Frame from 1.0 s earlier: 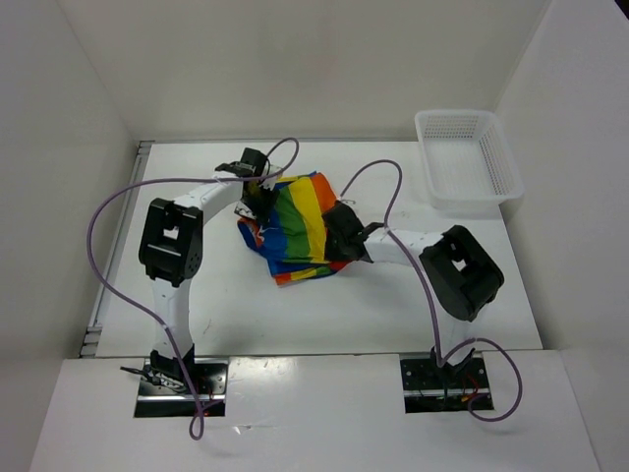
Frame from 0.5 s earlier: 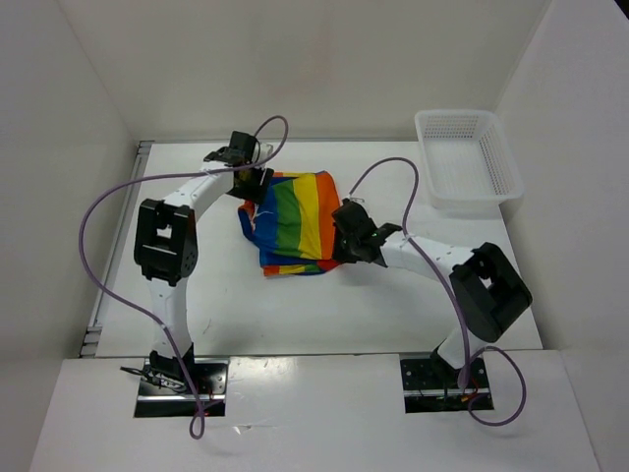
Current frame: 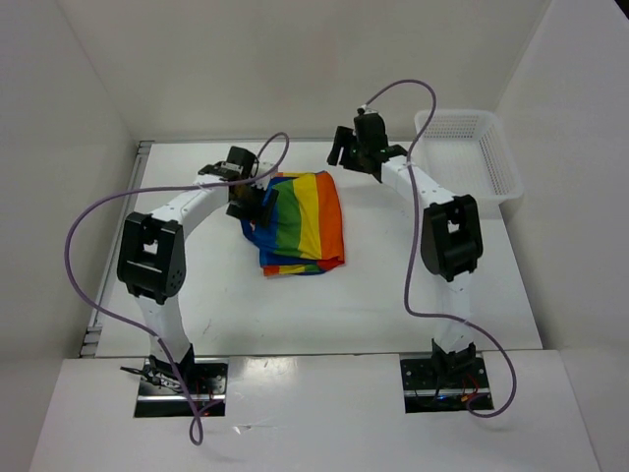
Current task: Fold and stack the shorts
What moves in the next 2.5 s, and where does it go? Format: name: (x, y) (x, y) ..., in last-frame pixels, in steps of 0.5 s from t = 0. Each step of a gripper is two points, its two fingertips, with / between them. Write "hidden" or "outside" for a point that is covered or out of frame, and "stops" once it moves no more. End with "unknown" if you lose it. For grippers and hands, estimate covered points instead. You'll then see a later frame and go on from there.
robot's left gripper: (249, 221)/(269, 228) (256, 236)/(261, 238) (242, 238)/(262, 245) (170, 162)/(201, 164) (143, 191)/(176, 189) (140, 193)/(174, 191)
robot's right gripper: (328, 160)/(348, 165) (325, 182)/(326, 182) (325, 169)/(346, 173) (411, 123)/(444, 133) (436, 169)/(469, 182) (437, 173)/(470, 186)

